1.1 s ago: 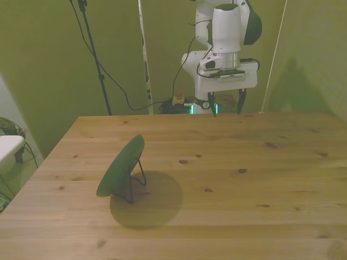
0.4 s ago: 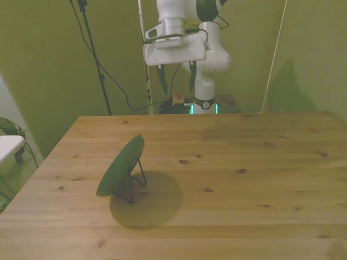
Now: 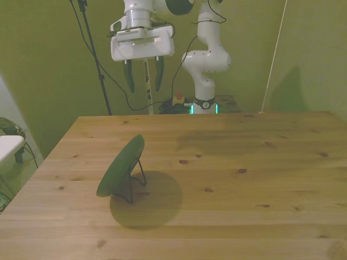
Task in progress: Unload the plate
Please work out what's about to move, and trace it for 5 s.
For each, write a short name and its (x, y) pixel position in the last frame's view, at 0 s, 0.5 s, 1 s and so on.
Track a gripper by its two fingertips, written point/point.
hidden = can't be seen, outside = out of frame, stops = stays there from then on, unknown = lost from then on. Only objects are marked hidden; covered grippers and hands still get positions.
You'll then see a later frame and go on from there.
green plate: (121, 166) (121, 166) (121, 166) (121, 166) (121, 166) (121, 166) (121, 166) (120, 166) (116, 163) (114, 141) (144, 104)
gripper: (135, 90)/(158, 89) (129, 87)/(152, 83) (112, 100)/(137, 95) (105, 120)/(130, 113) (123, 139)/(150, 130) (123, 141)/(150, 133) (128, 143)/(150, 135) (133, 144)/(144, 140) (137, 142)/(138, 141) (132, 118)/(132, 118) (178, 69)/(178, 69)

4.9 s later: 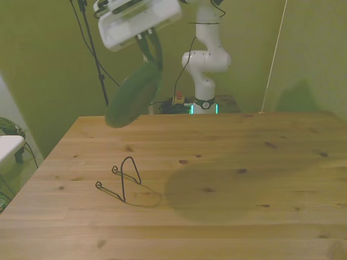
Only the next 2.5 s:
green plate: (133, 95) (184, 141) (175, 165) (175, 167) (176, 170) (175, 171)
gripper: (163, 69)/(163, 69) (205, 125)/(205, 125) (203, 152)/(203, 152) (204, 158)/(204, 158) (200, 155)/(208, 153) (188, 96)/(205, 90)

